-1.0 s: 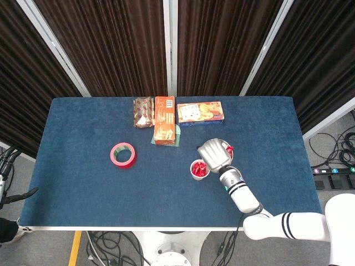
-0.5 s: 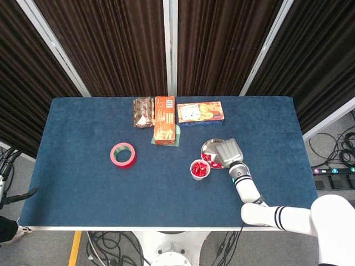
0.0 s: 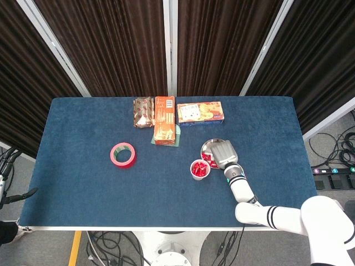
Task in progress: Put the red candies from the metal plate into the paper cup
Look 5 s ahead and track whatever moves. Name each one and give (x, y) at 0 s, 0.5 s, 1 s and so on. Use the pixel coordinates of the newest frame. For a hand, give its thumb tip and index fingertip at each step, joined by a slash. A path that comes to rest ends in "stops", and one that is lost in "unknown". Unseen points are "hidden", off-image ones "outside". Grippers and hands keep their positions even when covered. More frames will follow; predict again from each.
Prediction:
red wrapped candy: (214, 164) hidden (214, 163) (214, 163) hidden (202, 165) (201, 166) stops
right robot hand: (215, 157)/(214, 152) (212, 161)/(211, 155) (214, 162)/(213, 157) (214, 162)/(213, 158) (212, 160)/(210, 155) (207, 161)/(204, 157) (204, 162)/(200, 155) (215, 157)/(212, 150) (224, 157)/(222, 152) (224, 160)/(222, 154) (221, 161)/(219, 156)

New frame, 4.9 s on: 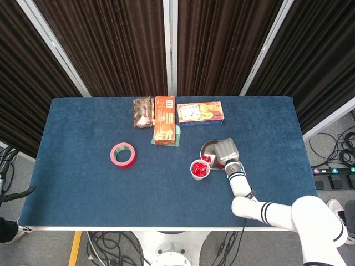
red wrapped candy: (221, 162) hidden hidden hidden hidden hidden hidden (200, 164) stops
left robot hand: (35, 187)/(18, 150) (35, 187)/(18, 150) (35, 187)/(18, 150) (36, 187)/(19, 150) (37, 187)/(19, 150) (35, 187)/(18, 150) (34, 188)/(17, 150) (34, 187)/(17, 149) (35, 187)/(18, 149) (41, 190)/(26, 152) (47, 194)/(36, 156)
right robot hand: (221, 161)/(219, 156) (220, 161)/(219, 157) (220, 161)/(219, 157) (219, 159)/(217, 155) (212, 156)/(210, 151) (203, 165)/(200, 161) (200, 166)/(197, 162) (200, 164)/(195, 156) (203, 157)/(198, 145) (285, 156)/(279, 127) (314, 183)/(315, 150)

